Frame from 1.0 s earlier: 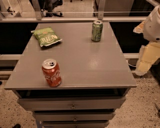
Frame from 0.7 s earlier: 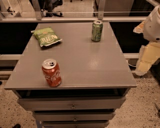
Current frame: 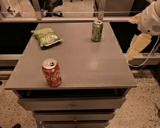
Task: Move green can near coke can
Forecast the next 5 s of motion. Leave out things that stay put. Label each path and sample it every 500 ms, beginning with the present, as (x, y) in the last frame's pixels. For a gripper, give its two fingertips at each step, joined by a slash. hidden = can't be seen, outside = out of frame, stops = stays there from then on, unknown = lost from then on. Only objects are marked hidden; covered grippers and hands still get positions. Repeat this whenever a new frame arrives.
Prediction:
green soda can: (97, 31) (97, 31) (97, 31) (97, 31) (97, 31) (97, 31) (97, 31) (97, 31) (97, 31) (98, 27) (99, 23)
robot gripper with yellow fingers: (128, 59)/(129, 21) (123, 52)/(127, 17) (117, 46)/(126, 13) (110, 41)/(123, 11) (102, 39)/(118, 14) (95, 37)/(112, 17) (90, 37)/(106, 20) (89, 34)/(101, 23) (91, 32)/(96, 26) (92, 28)/(98, 22) (93, 25)/(98, 18)

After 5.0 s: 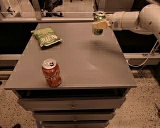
green soda can: (99, 23) (98, 28) (97, 33) (97, 45) (92, 55) (85, 61) (77, 64) (74, 66) (72, 66) (71, 67) (70, 67)
robot gripper with yellow fingers: (93, 25)/(98, 18) (92, 30)/(97, 22) (92, 35)/(97, 26) (92, 47)/(96, 35) (88, 60)/(92, 43) (80, 67)/(83, 49) (72, 71)/(75, 53) (69, 73)/(72, 54) (67, 73)/(70, 54) (69, 81)/(66, 53) (74, 88)/(66, 50)

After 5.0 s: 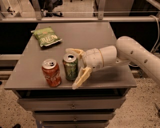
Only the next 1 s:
robot gripper with yellow fingers: (74, 88)/(66, 50) (81, 77)/(73, 43) (94, 61)/(84, 33)

